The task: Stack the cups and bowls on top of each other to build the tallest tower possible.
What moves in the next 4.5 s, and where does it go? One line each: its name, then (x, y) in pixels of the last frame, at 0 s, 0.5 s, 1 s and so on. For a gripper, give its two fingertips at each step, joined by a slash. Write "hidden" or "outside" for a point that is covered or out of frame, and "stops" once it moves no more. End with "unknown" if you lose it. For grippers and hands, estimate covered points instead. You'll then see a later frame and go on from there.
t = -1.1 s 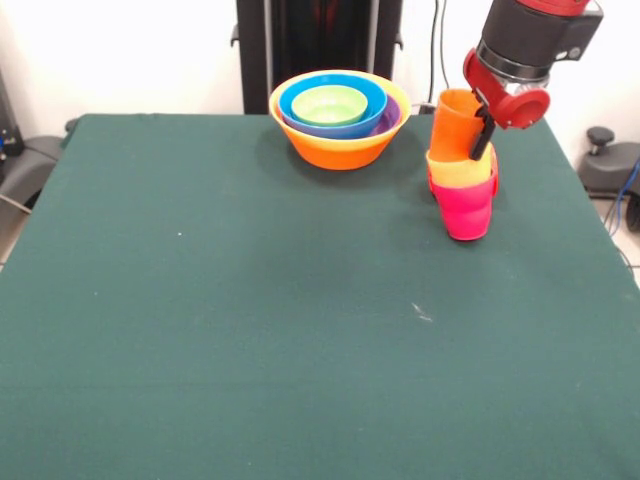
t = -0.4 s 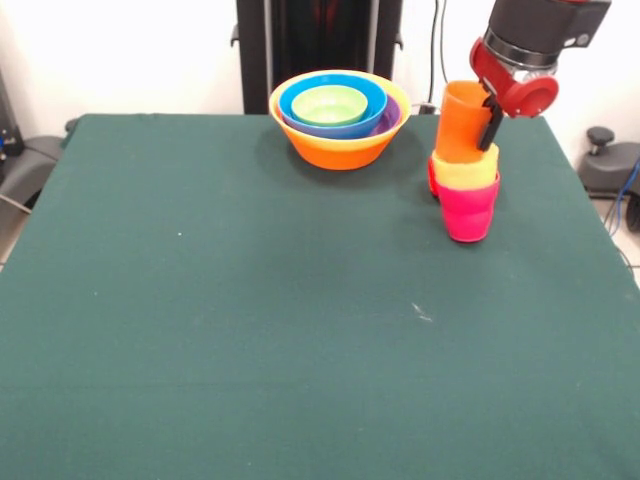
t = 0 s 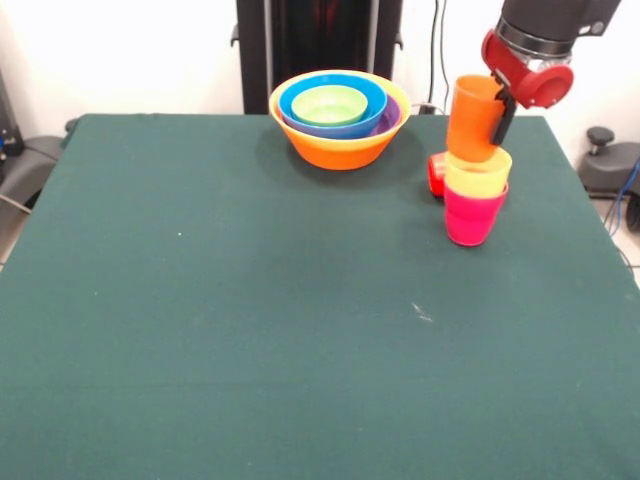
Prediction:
orange cup: (477, 118) (481, 133) (478, 142) (474, 146) (473, 174) stops
gripper: (486, 140)/(486, 140) (490, 151)/(490, 151) (484, 162)/(484, 162) (480, 165)/(480, 165) (467, 169)/(462, 162) (465, 174)/(453, 154) (471, 155)/(458, 135) (425, 120)/(417, 101) (298, 118)/(302, 98) (235, 107)/(241, 87)

